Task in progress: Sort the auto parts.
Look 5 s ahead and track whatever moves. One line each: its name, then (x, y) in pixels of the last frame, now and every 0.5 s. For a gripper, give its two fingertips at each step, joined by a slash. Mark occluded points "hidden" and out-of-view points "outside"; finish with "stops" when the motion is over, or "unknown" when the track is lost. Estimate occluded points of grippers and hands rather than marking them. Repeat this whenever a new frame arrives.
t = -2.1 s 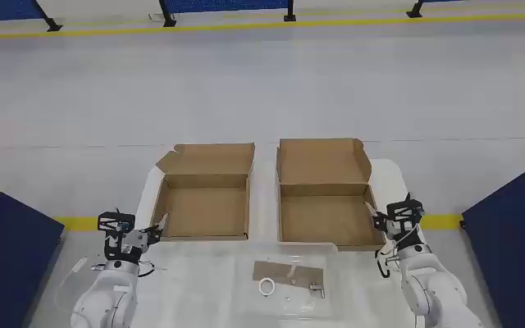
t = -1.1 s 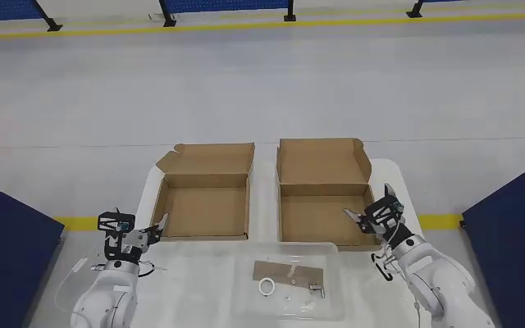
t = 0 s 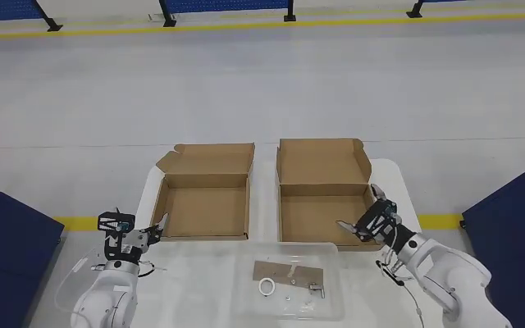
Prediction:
robot's right gripper: (336, 223)/(373, 185) (327, 245)/(349, 196) (322, 264)/(331, 210) (316, 268)/(321, 214) (313, 270)/(313, 218) (309, 280)/(305, 227) (308, 288)/(303, 234) (311, 297)/(306, 244) (312, 305)/(308, 253) (312, 306)/(309, 254) (314, 310)/(310, 259)

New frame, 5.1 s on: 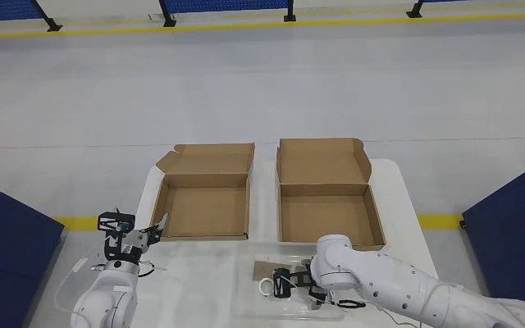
robot's right gripper: (314, 311)/(310, 260) (315, 314)/(311, 264) (315, 311)/(313, 270) (314, 299)/(313, 279) (313, 297)/(312, 276) (314, 297)/(313, 277) (313, 291)/(312, 284) (312, 290)/(311, 284) (310, 289)/(310, 282) (304, 285)/(304, 278) (302, 285)/(302, 278)

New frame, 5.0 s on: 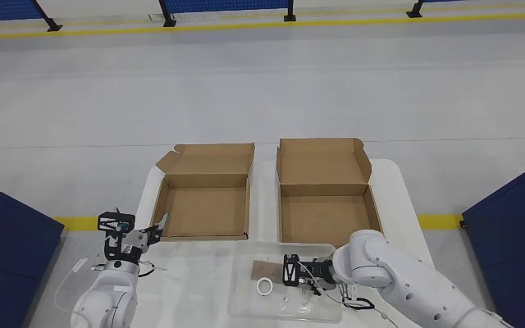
metal elbow fitting: (305, 288) (303, 284) (299, 279) (295, 275) (293, 273) (301, 264) (311, 267) (324, 259) (340, 249) (351, 248) (379, 238)
robot's right gripper: (302, 285)/(302, 278) (303, 282)/(303, 276) (302, 282)/(302, 276) (297, 275)/(296, 270) (299, 266)/(297, 263) (304, 257)/(301, 254) (318, 265)/(314, 260) (321, 261)/(315, 257) (347, 245)/(338, 241) (358, 242)/(347, 238) (385, 229)/(369, 229)

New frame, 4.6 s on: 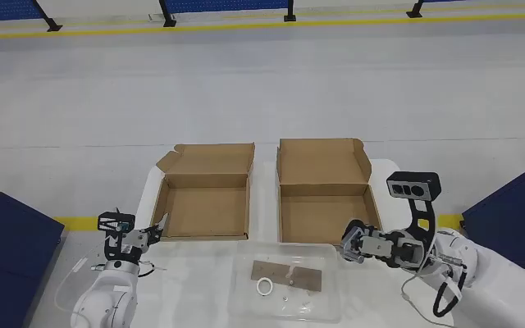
metal elbow fitting: (351, 248) (386, 236) (409, 234) (447, 217) (421, 221) (423, 225) (439, 226) (421, 225) (420, 225) (393, 225) (360, 219)
robot's right gripper: (357, 243)/(346, 239) (390, 231)/(373, 232) (411, 227)/(392, 230) (442, 208)/(422, 213) (412, 214)/(394, 218) (427, 218)/(407, 222) (438, 218)/(418, 222) (418, 217)/(399, 221) (421, 218)/(401, 221) (407, 217)/(389, 219) (352, 214)/(347, 213)

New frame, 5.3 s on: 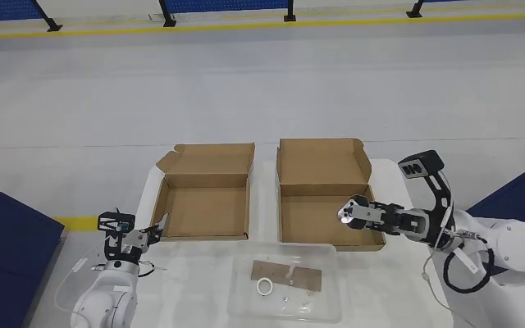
metal elbow fitting: (345, 214) (339, 207) (340, 205) (343, 203) (346, 205) (347, 212) (348, 215) stops
robot's right gripper: (348, 210)/(344, 210) (340, 203)/(341, 203) (341, 202)/(344, 202) (343, 201)/(347, 201) (346, 201)/(352, 201) (346, 210)/(351, 210) (347, 211)/(352, 211) (349, 218)/(355, 218) (348, 216)/(353, 216) (333, 211)/(368, 212) (329, 205)/(370, 205)

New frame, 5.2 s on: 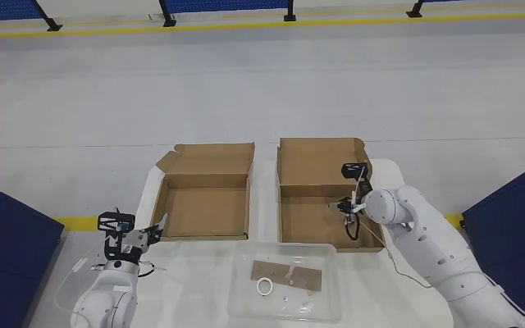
robot's right gripper: (327, 205)/(368, 204) (318, 222)/(353, 199) (311, 232)/(342, 199) (298, 267)/(316, 220) (294, 278)/(308, 229) (290, 305)/(295, 251) (290, 309)/(295, 256) (291, 310)/(298, 260) (289, 309)/(296, 259) (288, 294)/(292, 271) (289, 288)/(291, 279)

